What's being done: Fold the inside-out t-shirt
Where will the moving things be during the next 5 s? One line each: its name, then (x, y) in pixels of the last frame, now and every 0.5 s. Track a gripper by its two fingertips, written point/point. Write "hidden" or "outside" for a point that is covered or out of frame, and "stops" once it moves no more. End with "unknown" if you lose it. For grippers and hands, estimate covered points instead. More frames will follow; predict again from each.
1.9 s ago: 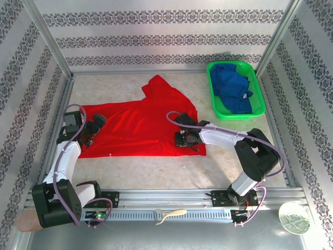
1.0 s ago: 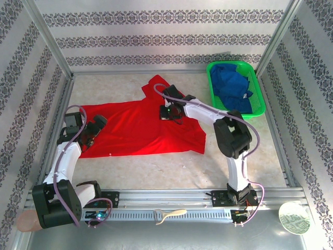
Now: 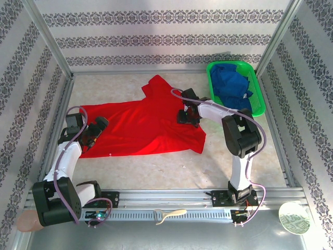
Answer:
red t-shirt: (146, 124) (147, 123) (147, 122) (146, 121) (146, 120) (146, 120) (146, 120) (150, 123) (154, 127) stops
robot's left gripper: (96, 137)/(106, 124) (96, 138)/(106, 124) (96, 138)/(106, 124) (97, 138)/(107, 124) (98, 140)/(109, 127) (97, 139)/(108, 125) (98, 138)/(109, 125) (99, 136)/(109, 123) (98, 134)/(109, 121) (98, 130)/(112, 119) (94, 133)/(108, 123)
robot's right gripper: (181, 121)/(188, 122) (186, 120)/(186, 120) (186, 107)/(187, 107) (196, 121)/(205, 123) (204, 126)/(205, 126) (210, 145)/(211, 145) (202, 136)/(209, 139) (209, 143)/(209, 143) (212, 142)/(218, 145) (192, 121)/(199, 122) (192, 122)/(199, 123)

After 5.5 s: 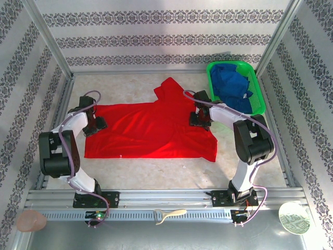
robot's left gripper: (93, 132)/(104, 128) (95, 132)/(104, 129) (99, 130)/(100, 130) (94, 127)/(94, 127) (94, 127)/(94, 127) (93, 127)/(94, 127) (91, 127)/(91, 127) (87, 128)/(88, 128) (87, 127)/(87, 127) (88, 128)/(93, 125) (84, 123)/(100, 113)
robot's right gripper: (192, 124)/(198, 124) (192, 123)/(197, 124) (192, 123)/(197, 124) (191, 123)/(196, 124) (192, 123)/(195, 123) (195, 122)/(195, 122) (195, 111)/(195, 111) (197, 106)/(197, 106) (198, 93)/(199, 93) (192, 100)/(201, 102) (203, 120)/(213, 123)

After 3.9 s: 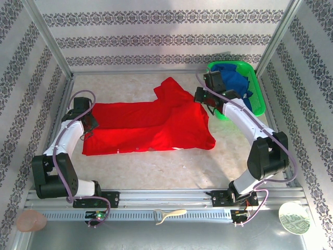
red t-shirt: (153, 123) (153, 123) (153, 123) (153, 122) (153, 122) (153, 122) (154, 126) (153, 131) (154, 134) (157, 137) (159, 140)
robot's left gripper: (87, 127)/(87, 127) (90, 127)/(90, 127) (81, 121)/(96, 112) (100, 139)/(115, 129) (100, 140)/(114, 130) (98, 141)/(113, 131) (98, 143)/(112, 132) (96, 152)/(109, 139) (102, 142)/(116, 131) (107, 151)/(119, 139) (95, 126)/(109, 115)
robot's right gripper: (199, 95)/(200, 95) (194, 100)/(199, 102) (202, 113)/(211, 115) (200, 135)/(210, 136) (206, 141)/(207, 141) (210, 136)/(211, 136) (215, 141)/(215, 141) (212, 148)/(222, 151) (201, 143)/(206, 145) (206, 153)/(210, 157) (204, 120)/(211, 126)

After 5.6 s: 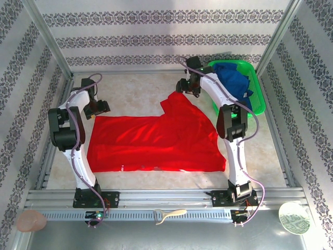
robot's left gripper: (94, 117)/(106, 112) (99, 118)/(103, 117) (101, 118)/(101, 118) (100, 118)/(100, 118) (96, 119)/(96, 119) (95, 117)/(95, 117) (91, 117)/(91, 117) (87, 127)/(87, 127) (87, 130)/(87, 130) (83, 143)/(89, 134) (94, 132)/(102, 121)
robot's right gripper: (180, 91)/(189, 93) (177, 88)/(187, 89) (175, 90)/(184, 92) (177, 92)/(178, 92) (185, 82)/(185, 82) (186, 77)/(186, 77) (191, 83)/(191, 83) (197, 106)/(197, 106) (203, 117)/(203, 117) (201, 142)/(207, 145) (183, 120)/(192, 121)

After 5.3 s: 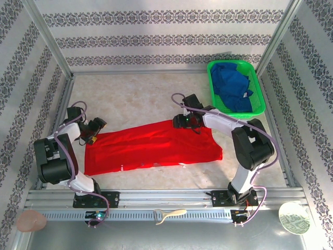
robot's left gripper: (97, 137)/(105, 126) (97, 133)/(105, 122) (97, 132)/(105, 121) (95, 125)/(104, 114) (94, 124)/(103, 112) (95, 126)/(104, 113) stops
robot's right gripper: (176, 124)/(185, 124) (181, 126)/(181, 126) (174, 140)/(174, 140) (186, 134)/(195, 135) (195, 147)/(203, 148) (198, 148)/(199, 148) (197, 148)/(202, 149) (199, 153)/(199, 153) (201, 150)/(201, 150) (204, 157)/(204, 157) (197, 152)/(204, 152)

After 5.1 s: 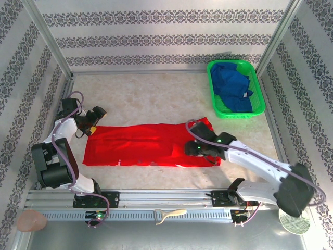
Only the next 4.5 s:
red t-shirt: (153, 145) (153, 145) (153, 145) (153, 145) (153, 145) (157, 148) (159, 149) (159, 149) (158, 149) (165, 147)
robot's left gripper: (96, 128)/(105, 115) (96, 128)/(105, 115) (96, 127)/(105, 115) (96, 125)/(105, 112) (102, 124)/(111, 111) (102, 123)/(112, 110) (102, 123)/(112, 111) (102, 123)/(112, 111) (102, 124)/(112, 111) (109, 132)/(119, 120)
robot's right gripper: (188, 150)/(196, 150) (171, 151)/(179, 150) (173, 147)/(173, 147) (164, 150)/(173, 149) (184, 147)/(191, 149) (200, 137)/(211, 143) (206, 137)/(221, 143) (207, 143)/(219, 149) (210, 146)/(210, 146) (223, 135)/(223, 135)

